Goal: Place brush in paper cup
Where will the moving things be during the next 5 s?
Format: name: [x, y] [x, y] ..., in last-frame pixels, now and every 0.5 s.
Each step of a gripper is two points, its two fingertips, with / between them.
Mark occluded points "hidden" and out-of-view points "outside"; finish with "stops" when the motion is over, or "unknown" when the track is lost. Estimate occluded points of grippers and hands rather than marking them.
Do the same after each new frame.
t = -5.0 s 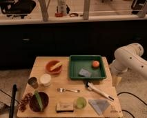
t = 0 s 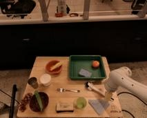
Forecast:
white dish brush: [98, 91] [98, 90] [97, 90] [96, 90] [96, 89] [95, 89] [94, 88] [94, 88] [93, 88] [93, 87] [92, 87]
grey folded cloth: [99, 106] [100, 105] [100, 104] [100, 104] [100, 103] [100, 103] [101, 102] [101, 101] [101, 101] [101, 100] [101, 99]
robot's right gripper: [106, 101]/[103, 85] [106, 101]/[103, 86] [105, 101]/[102, 86] [105, 101]/[103, 86] [106, 100]/[103, 87] [105, 96]/[104, 90] [106, 93]/[106, 92] [107, 90]/[106, 89] [104, 89]/[104, 88] [101, 88]/[101, 87] [99, 87]/[98, 86]

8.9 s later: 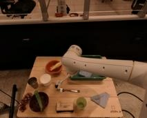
white dish brush: [64, 79] [59, 79] [56, 79] [53, 79] [49, 79] [45, 78] [44, 77] [44, 76] stops
robot's right gripper: [71, 76]/[70, 75] [66, 74]/[66, 74] [64, 73]/[63, 73] [59, 72]/[58, 71] [54, 72]/[53, 71] [50, 71]/[49, 71] [48, 71]/[47, 71] [48, 71]/[47, 70] [48, 71]/[47, 70] [48, 71]/[47, 70] [51, 72]/[44, 69]

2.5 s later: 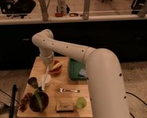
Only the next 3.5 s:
white dish brush: [45, 78] [44, 77] [44, 76] [43, 76] [43, 76] [43, 76] [45, 77] [57, 84]
white paper cup: [46, 80] [46, 80] [46, 80] [46, 80] [46, 80] [46, 80] [46, 81] [45, 88]
robot's right gripper: [50, 71]/[49, 71] [48, 71]/[47, 71] [48, 71]/[47, 70] [48, 71]/[47, 70] [48, 71]/[47, 70] [51, 72]/[44, 69] [55, 72]/[41, 67] [55, 71]/[41, 67]

